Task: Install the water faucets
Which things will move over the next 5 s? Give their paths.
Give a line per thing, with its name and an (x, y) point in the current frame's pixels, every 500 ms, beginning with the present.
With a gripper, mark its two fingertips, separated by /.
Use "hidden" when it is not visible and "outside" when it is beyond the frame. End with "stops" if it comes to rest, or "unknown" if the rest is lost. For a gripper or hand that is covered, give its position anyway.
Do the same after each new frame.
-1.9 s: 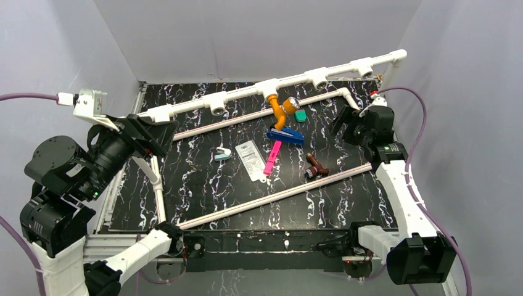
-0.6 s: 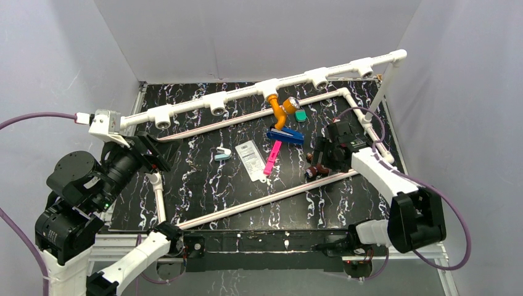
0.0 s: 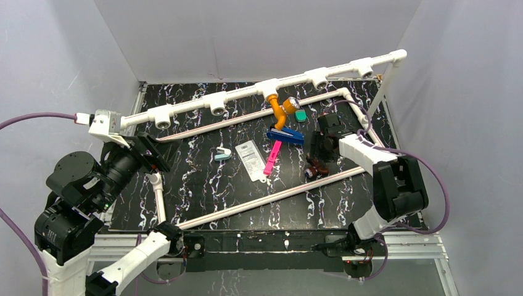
brown faucet: (316, 168) (312, 167) (307, 166) (306, 168) (293, 175) (284, 196) (269, 205) (245, 195) (240, 197) (239, 201) (237, 204)
robot's left gripper: (161, 136)/(182, 139) (161, 136)/(182, 139) (161, 137)/(183, 140) (158, 139)/(179, 141) (168, 145)/(188, 145) (184, 161)/(201, 164) (199, 173)/(213, 178) (209, 186)/(221, 190) (213, 193)/(224, 195) (220, 197)/(225, 198) (224, 199)/(224, 199)
robot's right gripper: (312, 158)/(325, 160) (309, 160)/(319, 161) (309, 160)/(312, 160) (306, 161)/(310, 161) (290, 167)/(293, 166) (275, 192)/(277, 190) (260, 200)/(261, 196) (234, 191)/(233, 186) (226, 199)/(225, 194) stops

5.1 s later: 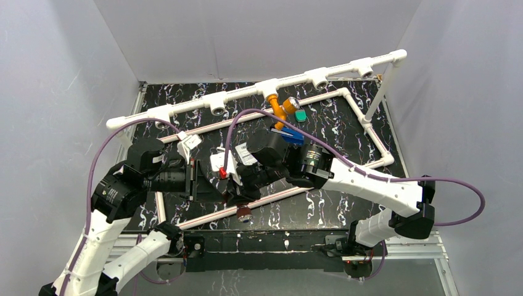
brown faucet: (237, 204) (242, 199) (248, 193) (253, 186) (253, 182) (253, 181) (253, 182) (246, 180) (232, 175) (226, 168) (227, 163)
robot's left gripper: (224, 199)/(225, 199) (227, 198)/(228, 198) (231, 197)/(231, 197) (234, 184)/(234, 183) (234, 180)/(233, 179) (235, 180)/(235, 179) (235, 180)/(234, 178) (232, 182)/(231, 180) (222, 184)/(225, 190) (216, 180)/(218, 190) (212, 171)/(215, 181)
robot's right gripper: (225, 203)/(225, 198) (229, 205)/(227, 184) (251, 202)/(249, 175) (267, 199)/(266, 171) (262, 188)/(262, 164) (258, 180)/(258, 164) (258, 179)/(258, 172) (257, 181)/(257, 174) (240, 186)/(240, 180) (237, 166)/(237, 161) (235, 175)/(234, 171)

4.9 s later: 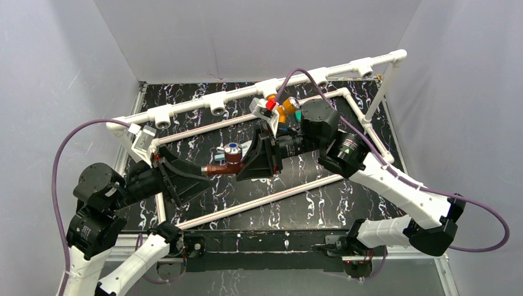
brown faucet: (227, 163) (226, 162) (226, 161) (228, 162) (227, 160) (226, 158) (226, 156) (227, 154) (230, 151) (232, 149) (247, 137)
robot's left gripper: (213, 173)/(216, 182) (216, 165)/(218, 173) (220, 167)/(220, 169) (222, 166)/(223, 168) (222, 165)/(222, 167) (221, 162)/(222, 164) (222, 160)/(222, 161) (221, 160)/(222, 161) (222, 159)/(223, 160) (221, 157)/(223, 158) (216, 129)/(224, 130)
robot's right gripper: (235, 175)/(235, 171) (232, 173)/(231, 169) (231, 173)/(231, 169) (234, 177)/(233, 168) (238, 172)/(237, 158) (235, 163)/(235, 153) (233, 162)/(233, 152) (233, 160)/(233, 152) (233, 158)/(233, 156) (234, 160)/(234, 157) (253, 145)/(254, 141)

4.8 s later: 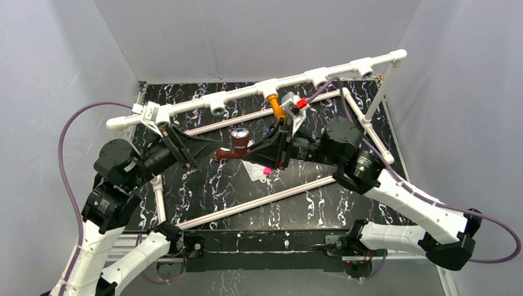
brown faucet: (235, 147) (273, 116) (306, 97) (324, 98) (327, 102) (326, 103) (325, 105) (331, 107) (340, 109) (349, 112) (356, 115)
robot's left gripper: (217, 142)/(223, 143) (222, 104)/(233, 104) (234, 82)/(247, 81) (248, 73)/(259, 69) (242, 72)/(254, 69) (215, 69)/(235, 72) (234, 87)/(250, 86) (252, 107)/(262, 98) (266, 105)/(275, 92) (275, 125)/(287, 111) (265, 111)/(274, 95)
robot's right gripper: (243, 153)/(244, 150) (278, 121)/(281, 117) (316, 106)/(320, 104) (329, 110)/(334, 108) (325, 114)/(330, 112) (325, 114)/(330, 113) (327, 117)/(331, 116) (333, 118)/(338, 116) (342, 119)/(346, 118) (349, 123)/(353, 122) (357, 125)/(361, 124)

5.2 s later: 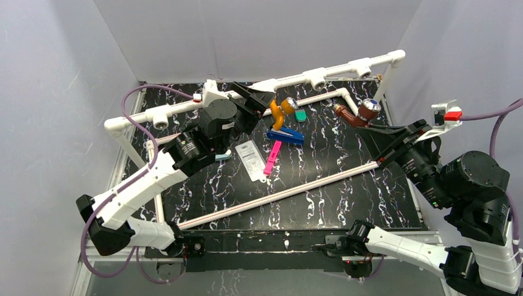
brown faucet: (358, 115) (359, 117) (353, 118) (340, 119) (333, 119) (327, 119) (315, 120) (312, 122) (315, 123) (321, 123) (324, 120)
white pipe frame: (254, 138) (254, 138) (241, 141) (209, 150) (199, 153) stops
orange faucet: (280, 113) (280, 113) (265, 118) (230, 127) (218, 129) stops
robot's left gripper: (265, 111)/(275, 95) (276, 107)/(281, 100) (268, 105)/(270, 103) (226, 115)/(228, 113) (193, 111)/(202, 99) (172, 84)/(185, 75) (188, 70)/(207, 68) (178, 58)/(194, 57) (171, 74)/(186, 71) (175, 87)/(189, 85) (173, 85)/(187, 82)
robot's right gripper: (357, 125)/(361, 124) (360, 128)/(364, 127) (357, 129)/(361, 127) (345, 128)/(349, 127) (333, 130)/(337, 129) (331, 129)/(336, 128) (318, 127)/(322, 125) (313, 132)/(317, 130) (318, 131)/(322, 129) (326, 128)/(330, 127) (324, 130)/(328, 129)

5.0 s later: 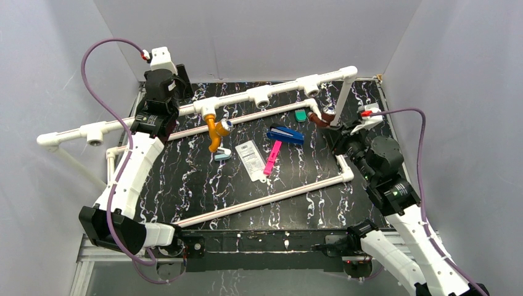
brown faucet: (324, 119) (329, 111) (329, 108) (325, 104) (326, 102) (325, 100) (320, 92) (313, 85) (312, 86) stops
white pipe frame: (199, 155) (199, 155) (199, 155) (199, 155) (199, 155) (198, 154) (195, 151) (191, 148) stops
orange faucet: (217, 132) (217, 132) (217, 132) (217, 132) (217, 132) (217, 132) (217, 127) (216, 121) stops
robot's right gripper: (324, 127)/(328, 126) (330, 118)/(334, 117) (329, 116)/(334, 115) (327, 113)/(331, 112) (328, 111)/(333, 110) (327, 109)/(331, 108) (321, 102)/(326, 100) (316, 93)/(320, 91) (314, 96)/(318, 94) (312, 96)/(317, 93) (309, 95)/(313, 92)

